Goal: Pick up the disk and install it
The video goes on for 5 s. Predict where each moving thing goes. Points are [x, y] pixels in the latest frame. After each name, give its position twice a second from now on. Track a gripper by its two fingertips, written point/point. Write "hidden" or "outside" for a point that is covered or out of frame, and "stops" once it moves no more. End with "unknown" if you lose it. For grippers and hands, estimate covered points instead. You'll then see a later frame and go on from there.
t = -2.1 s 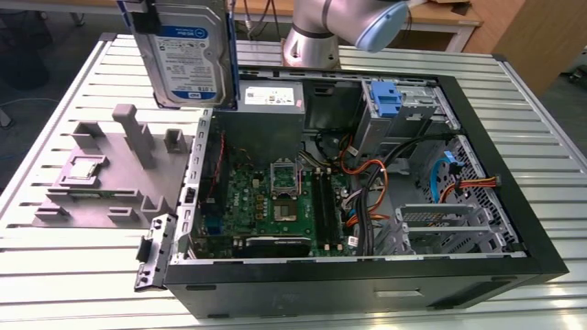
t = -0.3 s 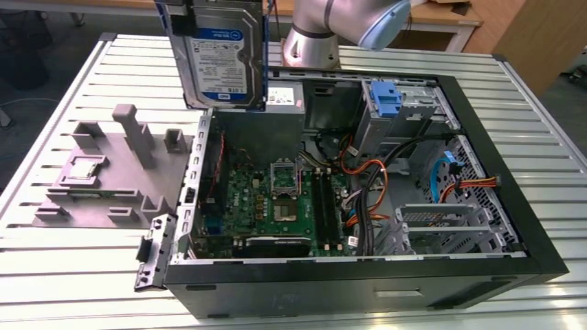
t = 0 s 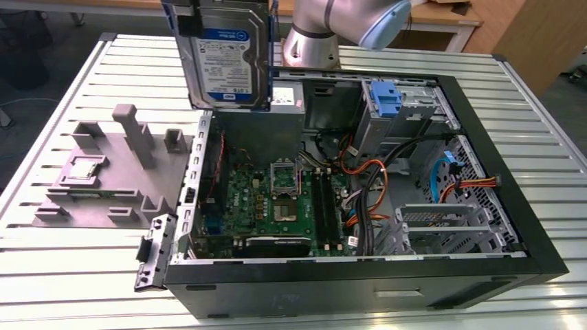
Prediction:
hard disk in blue caddy: [225, 52] [234, 53] [242, 54] [249, 54] [252, 54] [255, 55] [257, 55] [257, 56] [259, 56] [262, 57] [265, 57]
black two-finger gripper: [191, 33]/[194, 27] [201, 34]/[204, 27] [210, 34]/[212, 28] [218, 35]/[221, 28] [221, 35]/[224, 29] [224, 35]/[226, 29] [226, 36]/[228, 29] [226, 36]/[228, 30] [228, 38]/[231, 31] [231, 39]/[234, 32] [235, 39]/[237, 32]

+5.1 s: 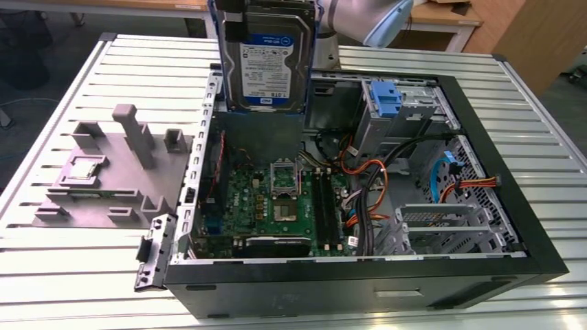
hard disk in blue caddy: [266, 57] [266, 57] [267, 57] [270, 59] [276, 62] [284, 66] [300, 68] [308, 69] stops
black two-finger gripper: [236, 39]/[238, 32] [236, 39]/[238, 32] [238, 39]/[239, 32] [241, 40]/[243, 34] [247, 44]/[249, 38] [255, 49]/[257, 42] [273, 51]/[274, 44] [281, 53]/[282, 46] stops

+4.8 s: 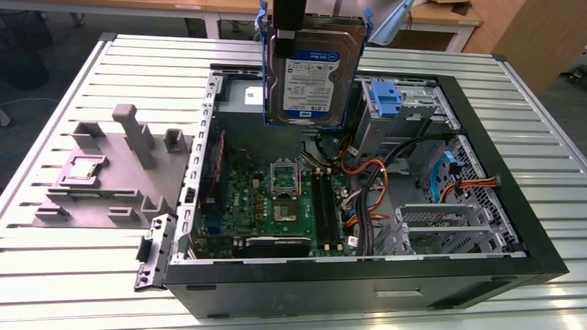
hard disk in blue caddy: [311, 71] [312, 71] [316, 74] [322, 78] [322, 78] [322, 78] [322, 79] [323, 85] stops
black two-finger gripper: [284, 54]/[285, 47] [286, 55]/[287, 47] [290, 58]/[291, 50] [296, 62]/[296, 55] [296, 62]/[296, 55] [296, 63]/[296, 55] [296, 63]/[296, 56] [297, 70]/[297, 62] [297, 74]/[297, 65] [298, 73]/[298, 65] [299, 69]/[299, 61]

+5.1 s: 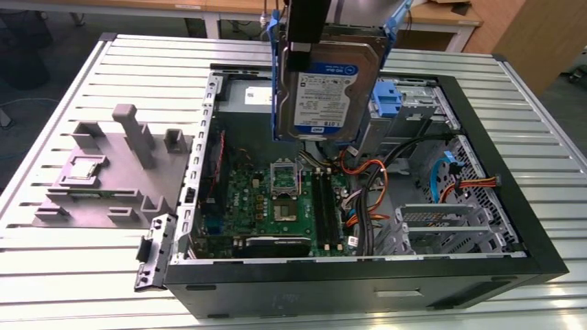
hard disk in blue caddy: [327, 84] [327, 86] [327, 87] [328, 89] [328, 90] [329, 92] [329, 93] [330, 90] [330, 89] [330, 91] [332, 96]
black two-finger gripper: [299, 68]/[299, 60] [299, 70]/[299, 62] [299, 72]/[299, 64] [300, 74]/[300, 65] [300, 76]/[300, 67] [300, 77]/[300, 69] [300, 78]/[300, 70] [300, 75]/[300, 67] [301, 73]/[301, 65] [301, 76]/[301, 68] [302, 82]/[302, 73]

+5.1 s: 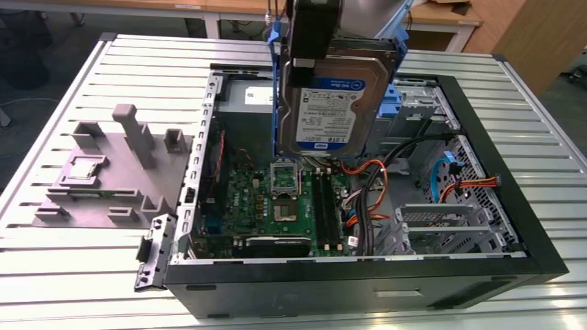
hard disk in blue caddy: [332, 97] [341, 98] [350, 99] [353, 101] [355, 103] [355, 104] [355, 105] [355, 105] [361, 107] [369, 110] [378, 117]
black two-finger gripper: [302, 83]/[302, 74] [312, 85]/[311, 75] [322, 85]/[321, 76] [325, 87]/[324, 78] [327, 90]/[326, 80] [327, 91]/[326, 82] [327, 92]/[326, 82] [327, 92]/[326, 82] [333, 94]/[332, 85] [342, 98]/[340, 89] [351, 106]/[349, 96]

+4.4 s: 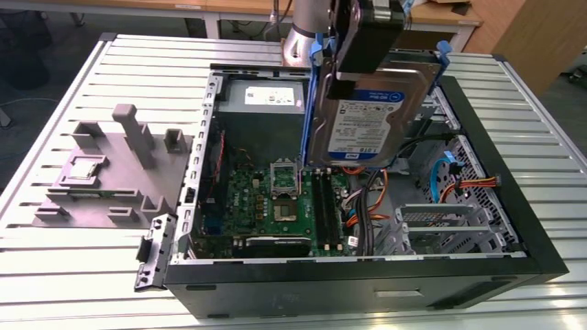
hard disk in blue caddy: [368, 109] [376, 116] [384, 123] [392, 129] [401, 135] [412, 138] [423, 141] [431, 144] [443, 145] [451, 147] [457, 150]
black two-finger gripper: [340, 96]/[338, 87] [349, 104]/[347, 94] [358, 112]/[355, 102] [367, 119]/[364, 109] [377, 126]/[373, 115] [389, 130]/[385, 119] [401, 134]/[396, 123] [411, 138]/[406, 127] [426, 139]/[421, 128] [435, 142]/[430, 131] [441, 146]/[436, 135]

